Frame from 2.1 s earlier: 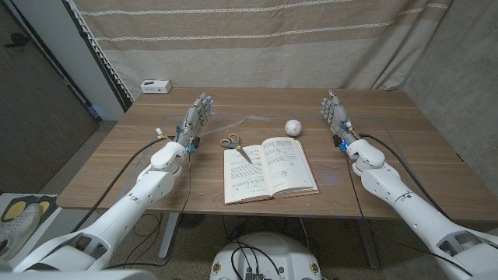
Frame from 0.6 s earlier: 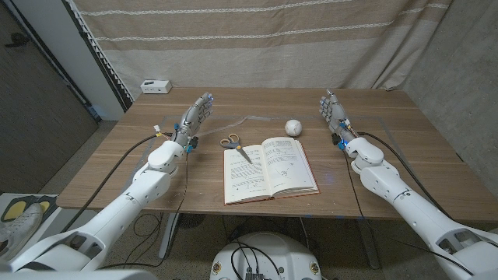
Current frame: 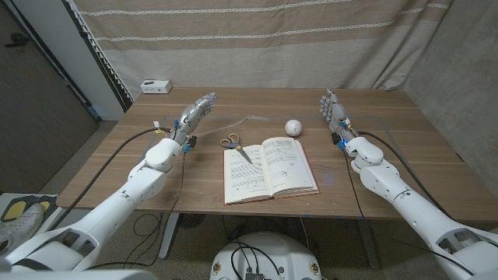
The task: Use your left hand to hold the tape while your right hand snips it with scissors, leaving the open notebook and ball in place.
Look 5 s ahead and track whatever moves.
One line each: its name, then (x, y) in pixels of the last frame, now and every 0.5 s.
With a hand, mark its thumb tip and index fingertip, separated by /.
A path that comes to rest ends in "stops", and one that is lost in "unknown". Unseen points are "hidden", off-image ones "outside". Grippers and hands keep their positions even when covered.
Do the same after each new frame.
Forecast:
left robot hand: (214, 93)/(214, 96) (219, 96)/(218, 93) (221, 98)/(218, 92) (225, 100)/(220, 90) (230, 103)/(225, 92) (231, 107)/(228, 94) (234, 112)/(232, 97) (236, 117)/(234, 99) (237, 123)/(237, 102) (237, 128)/(236, 106) (238, 130)/(238, 108)
right robot hand: (328, 89)/(323, 97) (329, 88)/(324, 97) (330, 88)/(325, 97) (331, 89)/(326, 97) (333, 89)/(328, 98) (334, 89)/(329, 98) (336, 89)/(330, 97) (338, 89)/(332, 97) (340, 89)/(335, 97) stops

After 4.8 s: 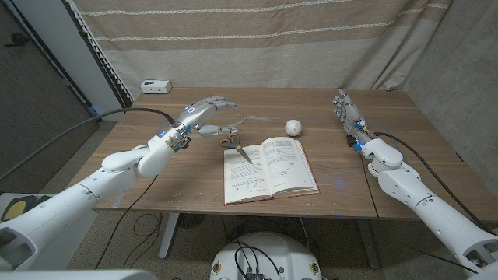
left robot hand: (238, 129)/(237, 107) (239, 131)/(240, 110) (239, 133)/(243, 113) (238, 138)/(245, 117) (237, 141)/(247, 121) (239, 144)/(250, 125) (240, 146)/(251, 128) (239, 149)/(252, 131) (239, 152)/(253, 135) (240, 154)/(255, 139) (239, 156)/(255, 141)

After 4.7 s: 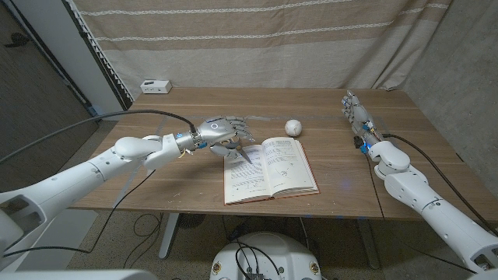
left robot hand: (240, 155)/(255, 140) (239, 157)/(255, 142) (238, 159)/(255, 144) (239, 160)/(256, 147) (240, 161)/(256, 150) (241, 163)/(255, 153) (241, 163)/(253, 156) (240, 164)/(251, 159) stops

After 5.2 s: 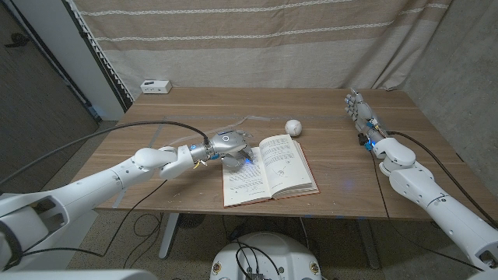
grey and orange scissors: (235, 149) (235, 149) (235, 149) (235, 147) (234, 142) (232, 132) (230, 126) (230, 122) (230, 119) (233, 117) (236, 117)
left robot hand: (242, 164)/(249, 161) (242, 164)/(249, 161) (243, 163)/(250, 159) (245, 158)/(251, 154) (244, 149)/(251, 145) (246, 135)/(251, 129) (244, 123)/(250, 118) (244, 112)/(247, 107) (241, 103)/(242, 97) (237, 96)/(236, 91) (236, 95)/(233, 91)

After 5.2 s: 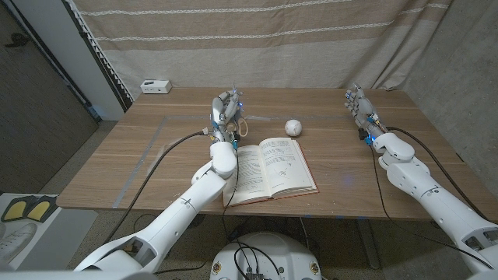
grey and orange scissors: (237, 117) (240, 120) (243, 120) (245, 120) (246, 120) (248, 120) (249, 117) (251, 116) stops
left robot hand: (236, 95)/(233, 92) (236, 97)/(232, 95) (236, 99)/(232, 97) (237, 100)/(233, 99) (238, 101)/(234, 100) (240, 101)/(236, 101) (241, 98)/(237, 98) (243, 96)/(240, 96) stops
right robot hand: (355, 84)/(348, 92) (352, 85)/(346, 93) (352, 86)/(346, 93) (353, 86)/(345, 94) (353, 86)/(345, 94) (353, 86)/(345, 93) (349, 86)/(342, 93) (345, 84)/(337, 91) (341, 84)/(332, 92) (339, 85)/(327, 93) (335, 86)/(321, 95)

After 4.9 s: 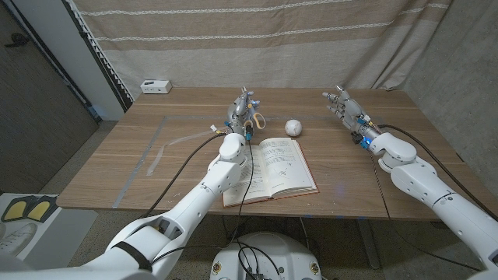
grey and orange scissors: (252, 115) (252, 114) (253, 113) (254, 113) (255, 113) (256, 112) (258, 111) stops
left robot hand: (246, 94)/(242, 95) (247, 93)/(243, 95) (247, 92)/(244, 94) (248, 92)/(244, 93) (249, 92)/(245, 93) (251, 91)/(247, 92) (252, 89)/(248, 91) (253, 88)/(249, 90) stops
right robot hand: (336, 86)/(323, 94) (329, 87)/(315, 96) (319, 89)/(306, 98) (311, 91)/(299, 99) (305, 93)/(293, 102) (300, 96)/(288, 104) (293, 99)/(282, 108) (288, 103)/(279, 111) (283, 107)/(275, 114) (280, 109)/(271, 116) (278, 110)/(270, 115)

